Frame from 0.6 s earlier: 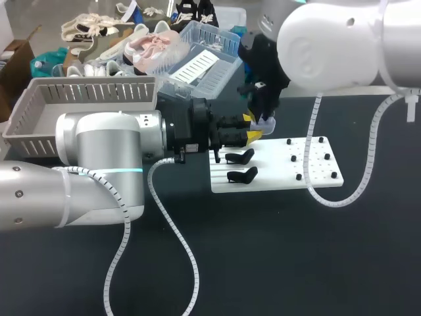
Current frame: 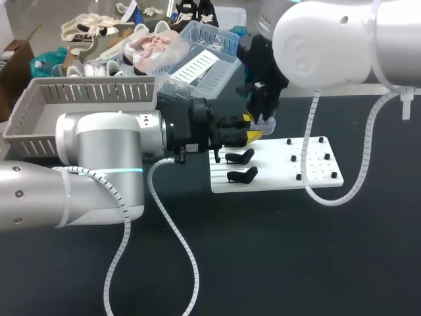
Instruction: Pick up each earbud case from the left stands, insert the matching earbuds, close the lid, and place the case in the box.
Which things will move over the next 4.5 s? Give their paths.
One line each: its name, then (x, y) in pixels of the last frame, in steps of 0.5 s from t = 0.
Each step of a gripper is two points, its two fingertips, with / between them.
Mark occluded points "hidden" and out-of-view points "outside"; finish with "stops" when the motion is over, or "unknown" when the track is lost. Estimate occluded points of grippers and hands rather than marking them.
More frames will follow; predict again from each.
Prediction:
lavender earbud case: (262, 124) (262, 124) (262, 123) (262, 123) (262, 124) (259, 123) (243, 117) (202, 105) (156, 96) (130, 94)
robot's left gripper: (258, 124)/(261, 133) (258, 124)/(261, 133) (258, 124)/(261, 133) (258, 124)/(261, 133) (258, 124)/(261, 133) (258, 124)/(261, 133) (239, 115)/(242, 125) (199, 105)/(202, 115) (151, 96)/(155, 104) (121, 99)/(126, 107)
robot's right gripper: (256, 121)/(263, 118) (255, 120)/(263, 117) (258, 107)/(266, 104) (262, 103)/(270, 100) (260, 108)/(268, 106) (264, 110)/(273, 108) (281, 114)/(289, 113) (291, 121)/(299, 121) (294, 127)/(305, 126) (300, 127)/(311, 128)

